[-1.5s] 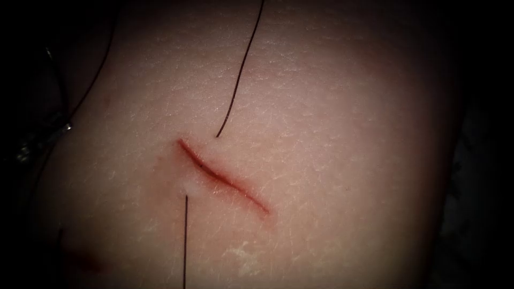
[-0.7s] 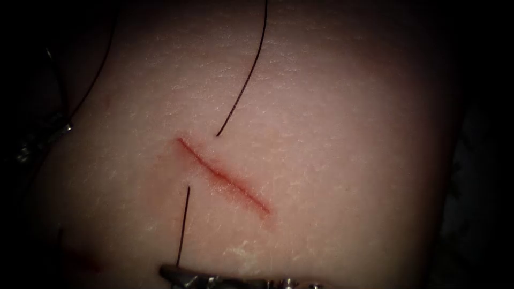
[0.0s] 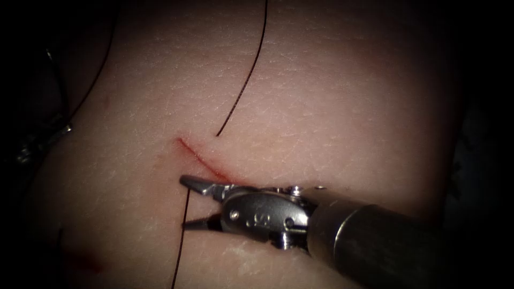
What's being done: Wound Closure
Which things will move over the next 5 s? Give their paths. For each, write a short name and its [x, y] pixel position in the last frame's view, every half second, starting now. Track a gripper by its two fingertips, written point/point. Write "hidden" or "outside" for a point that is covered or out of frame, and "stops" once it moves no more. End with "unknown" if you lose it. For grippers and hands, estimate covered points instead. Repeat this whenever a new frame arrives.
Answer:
right gripper: [181, 179]/[182, 226] [175, 229]/[176, 255] [170, 279]/[170, 283] outside [153, 258]/[159, 288] [185, 222]/[189, 272] [230, 246]/[230, 285] [239, 176]/[237, 226] [224, 148]/[223, 198] [195, 166]/[195, 214] [180, 202]/[181, 209]

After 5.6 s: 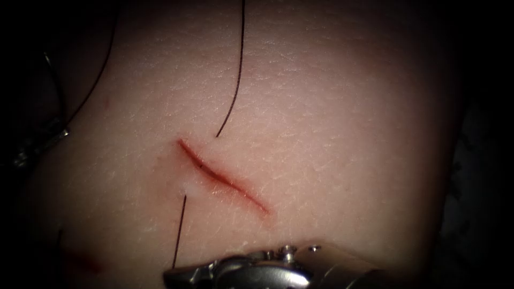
black suture thread: [217, 136] [217, 136] [210, 161] [214, 162] [214, 162] [214, 162] [213, 158] [211, 147] [212, 143] [216, 141] [217, 140]
right gripper: [164, 275]/[165, 283] outside [183, 214]/[190, 265] [210, 194]/[215, 249] [260, 151]/[259, 210] [200, 168]/[202, 219] [182, 189]/[184, 228] [176, 223]/[176, 235] outside outside [187, 237]/[191, 277]

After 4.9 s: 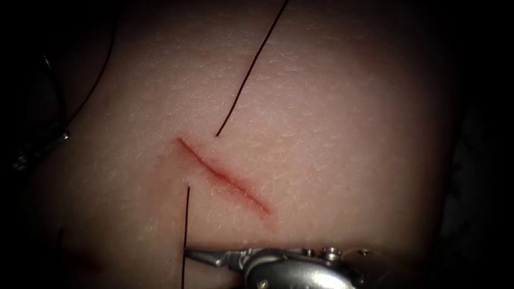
black suture thread: [217, 140] [217, 140] [217, 141] [212, 154] [206, 170] [205, 173] [206, 173] [206, 173] [199, 183] [199, 180] [201, 179]
curved suture needle: [58, 92] [58, 92] [58, 92] [58, 92] [58, 92] [59, 92] [60, 92] [61, 92] [59, 93] [63, 84] [66, 82]
left gripper: [63, 129]/[67, 136] [64, 129]/[68, 136] [64, 130]/[68, 137] [64, 130]/[68, 137] [64, 130]/[68, 137] [65, 130]/[69, 137] [66, 130]/[70, 137] [67, 131]/[71, 138] [65, 131]/[69, 139] [67, 119]/[72, 127] [74, 82]/[84, 121]
right gripper: [186, 252]/[190, 288] [194, 177]/[198, 227] [182, 194]/[183, 213] [168, 244]/[169, 248] [173, 273]/[175, 288] [242, 189]/[235, 236] [274, 98]/[252, 138] [256, 83]/[230, 110] [222, 101]/[219, 107] [226, 86]/[205, 117] [243, 86]/[218, 124]

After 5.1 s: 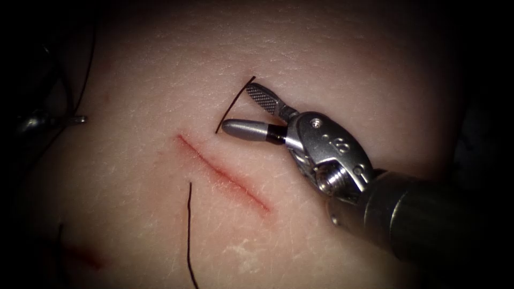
left gripper: [76, 74]/[87, 120] [40, 122]/[42, 165] [52, 127]/[71, 200] [129, 183]/[136, 257] [188, 226]/[179, 285] [216, 263]/[210, 288] [225, 271]/[224, 282] [214, 254]/[213, 265] [202, 238]/[202, 248] [194, 221]/[198, 243] [184, 194]/[199, 249]
right gripper: [247, 87]/[222, 125] [244, 104]/[222, 145] [274, 109]/[253, 158] [290, 106]/[269, 155] [288, 107]/[269, 155] [285, 113]/[266, 161] [264, 123]/[250, 172] [217, 140]/[213, 190] [170, 158]/[176, 209] [150, 162]/[158, 203] [163, 152]/[165, 170]

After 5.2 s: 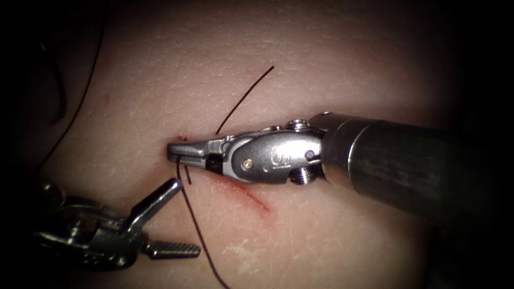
black suture thread: [198, 170] [198, 170] [199, 170] [198, 171] [184, 175] [168, 173] [160, 162] [160, 161] [161, 161] [183, 161] [186, 162]
left gripper: [180, 183]/[200, 251] [214, 214]/[228, 266] [248, 245]/[256, 281] [254, 258]/[257, 272] [155, 242]/[158, 251] [64, 216]/[67, 225] [51, 209]/[54, 218] [70, 194]/[73, 203] [95, 175]/[98, 185] [143, 165]/[145, 173] [149, 168]/[150, 177]
right gripper: [168, 149]/[168, 157] [170, 142]/[170, 149] [172, 135]/[173, 142] [172, 138]/[173, 146] [179, 153]/[180, 161] [186, 162]/[189, 200] [202, 125]/[196, 184] [188, 126]/[183, 163] [165, 139]/[165, 146] [157, 133]/[157, 141] [150, 127]/[147, 152]

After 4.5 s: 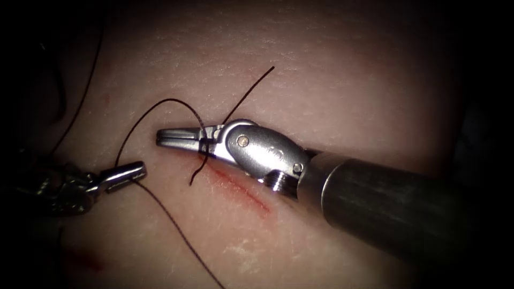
black suture thread: [183, 161] [186, 162] [189, 164] [189, 167] [188, 167] [191, 165] [191, 166] [194, 168] [200, 170] [202, 169] [204, 169]
left gripper: [143, 165]/[145, 173] [149, 168]/[150, 177] [155, 171]/[155, 180] [159, 152]/[158, 162] [170, 112]/[170, 122] [187, 98]/[186, 108] [183, 100]/[182, 110] [167, 110]/[166, 120] [160, 125]/[159, 134] [171, 139]/[170, 149] [181, 153]/[181, 163]
right gripper: [157, 133]/[157, 141] [150, 127]/[147, 152] [143, 120]/[137, 162] [137, 125]/[132, 177] [134, 144]/[138, 195] [134, 150]/[144, 201] [136, 143]/[146, 194] [144, 135]/[152, 178] [157, 131]/[160, 165] [161, 121]/[159, 163] [165, 111]/[158, 161]

